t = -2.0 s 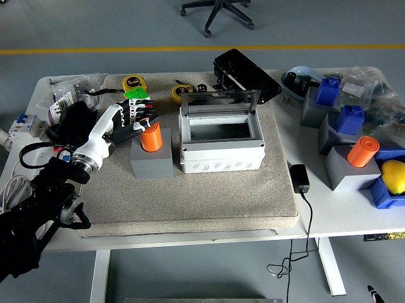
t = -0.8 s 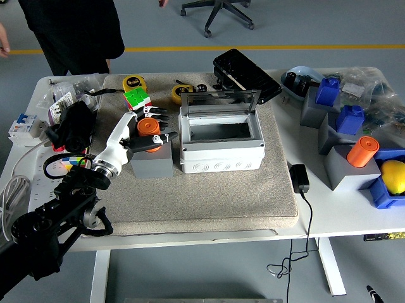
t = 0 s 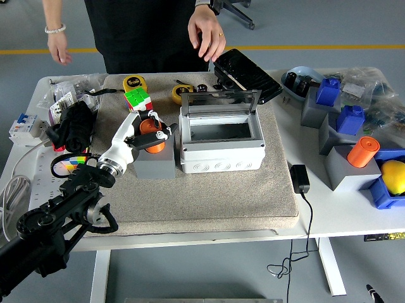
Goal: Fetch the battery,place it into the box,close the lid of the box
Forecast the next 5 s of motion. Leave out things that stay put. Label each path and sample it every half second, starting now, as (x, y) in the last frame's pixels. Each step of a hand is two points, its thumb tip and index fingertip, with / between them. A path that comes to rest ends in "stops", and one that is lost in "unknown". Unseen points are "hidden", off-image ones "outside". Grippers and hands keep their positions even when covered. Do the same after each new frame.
orange cylindrical battery: (153, 137) (154, 138) (178, 117) (220, 118) (230, 127) (218, 121) (200, 131) (201, 131) (201, 131) (202, 131) (210, 131)
left robot hand: (176, 125)/(158, 125) (177, 122)/(160, 125) (206, 114)/(189, 116) (251, 126)/(239, 119) (259, 139)/(254, 123) (244, 132)/(240, 118) (249, 145)/(254, 116) (275, 138)/(272, 109) (222, 132)/(219, 108) (201, 138)/(198, 116) (218, 146)/(217, 125)
human hand (bracelet) on the left: (64, 62)/(70, 62) (123, 35)/(128, 36) (134, 44)/(138, 46) (127, 48)/(131, 50) stops
human hand (watch) on the right: (196, 47)/(201, 57) (199, 91)/(206, 106) (202, 92)/(207, 107) (210, 90)/(219, 104) stops

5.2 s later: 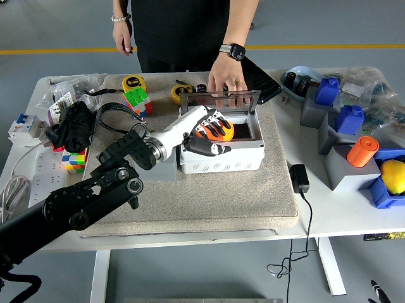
transparent box lid: (220, 102) (220, 102) (220, 102) (220, 104) (221, 108) (223, 120) (221, 129) stops
left robot hand: (230, 148)/(230, 127) (252, 135)/(251, 111) (253, 95)/(245, 65) (247, 104)/(233, 73) (241, 119)/(229, 98) (247, 134)/(235, 115) (236, 110)/(225, 96) (154, 70)/(145, 65) (116, 65)/(108, 62) (110, 68)/(102, 64) (108, 71)/(100, 67)
human hand (watch) on the right: (211, 92)/(220, 107) (211, 92)/(220, 106) (211, 91)/(219, 106) (211, 91)/(219, 105) (211, 90)/(219, 102) (215, 90)/(219, 103) (216, 90)/(220, 107) (160, 47)/(164, 57) (94, 49)/(89, 55) outside outside

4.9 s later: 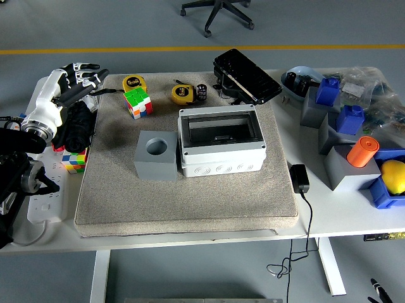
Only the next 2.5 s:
left robot hand: (108, 71)/(100, 66) (109, 73)/(101, 68) (110, 78)/(101, 74) (121, 83)/(113, 79) (106, 76)/(98, 73) (101, 70)/(93, 67)
right robot hand: (372, 279)/(368, 297) (375, 282)/(371, 300) (372, 292)/(370, 302) (370, 295)/(368, 302) (381, 279)/(379, 299) (376, 272)/(373, 291)

